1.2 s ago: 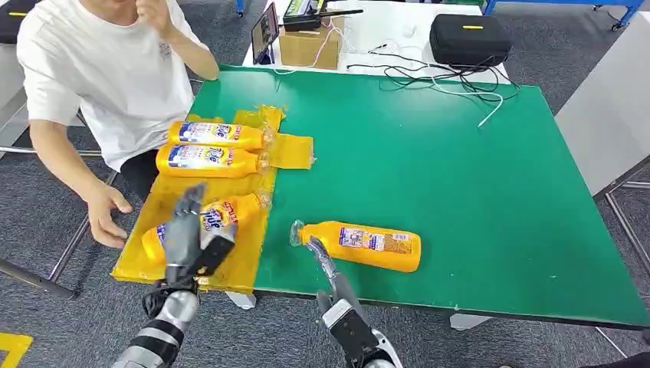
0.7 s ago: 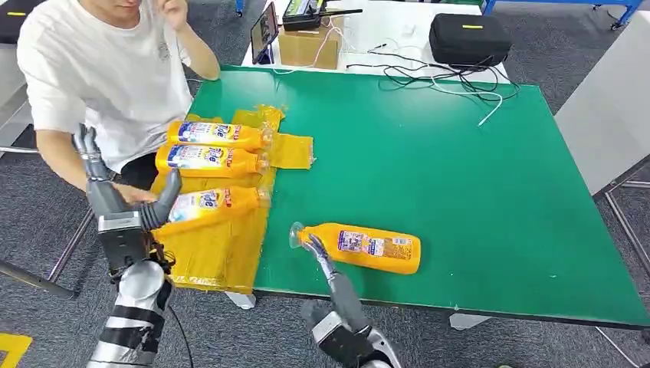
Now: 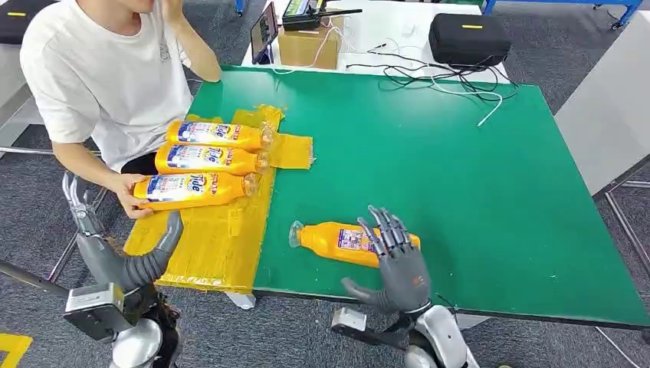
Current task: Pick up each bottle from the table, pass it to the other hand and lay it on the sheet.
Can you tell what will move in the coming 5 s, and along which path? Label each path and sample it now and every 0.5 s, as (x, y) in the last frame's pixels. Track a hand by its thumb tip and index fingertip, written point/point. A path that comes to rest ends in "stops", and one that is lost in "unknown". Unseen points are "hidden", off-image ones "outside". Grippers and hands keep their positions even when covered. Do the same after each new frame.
orange detergent bottle: (359, 244) (359, 244) (359, 244) (358, 243) (358, 245) (358, 238) (359, 228) (353, 218) (347, 209) (383, 183) (303, 229)
left robot hand: (176, 211)/(76, 176) (188, 212)/(99, 174) (199, 214)/(115, 172) (200, 219)/(119, 177) (202, 219)/(124, 177) (210, 222)/(138, 175) (218, 221)/(152, 171) (224, 219)/(161, 170) (239, 229)/(182, 183) (303, 278)/(266, 215) (317, 301)/(288, 243)
right robot hand: (343, 281)/(360, 219) (361, 279)/(354, 223) (359, 271)/(349, 218) (355, 269)/(346, 216) (355, 271)/(352, 218) (364, 261)/(374, 209) (371, 251)/(384, 205) (372, 244)/(378, 206) (364, 242)/(372, 204) (381, 224)/(404, 183) (315, 268)/(323, 217)
human hand on the right: (161, 3)/(166, 0) (155, 8)/(155, 0) (157, 6)/(159, 0) (167, 3)/(172, 0) (159, 4)/(163, 0) (159, 5)/(163, 0) (131, 39)/(127, 41) (99, 93)/(85, 107) (126, 133)/(114, 150) stops

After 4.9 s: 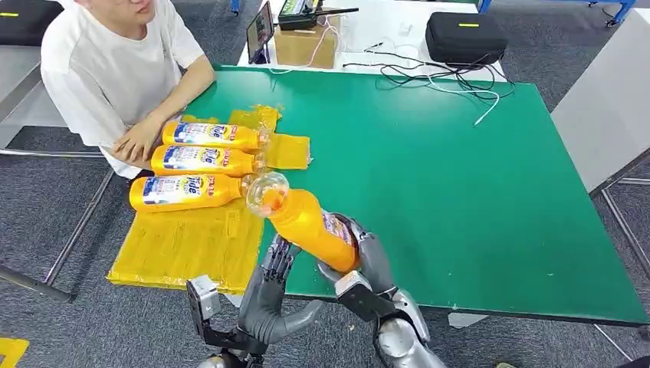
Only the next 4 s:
orange detergent bottle: (308, 226) (284, 242) (271, 242) (258, 242) (241, 243) (219, 247) (202, 249) (200, 245) (202, 239)
white plastic bottle: hidden hidden hidden hidden hidden hidden (601, 237) (617, 231) hidden
left robot hand: (320, 302)/(292, 242) (305, 296)/(269, 247) (296, 281)/(259, 240) (287, 266)/(250, 234) (270, 258)/(238, 228) (242, 260)/(224, 225) (219, 262)/(212, 222) (220, 255)/(210, 216) (225, 234)/(210, 200)
right robot hand: (320, 264)/(327, 213) (297, 281)/(306, 232) (292, 287)/(298, 233) (288, 293)/(291, 235) (297, 294)/(298, 235) (326, 287)/(328, 232) (349, 282)/(350, 230) (346, 281)/(346, 231) (346, 279)/(345, 235)
second person's hand: outside outside outside outside outside outside (585, 199)/(549, 208) (609, 184)/(574, 194) (648, 156)/(632, 164)

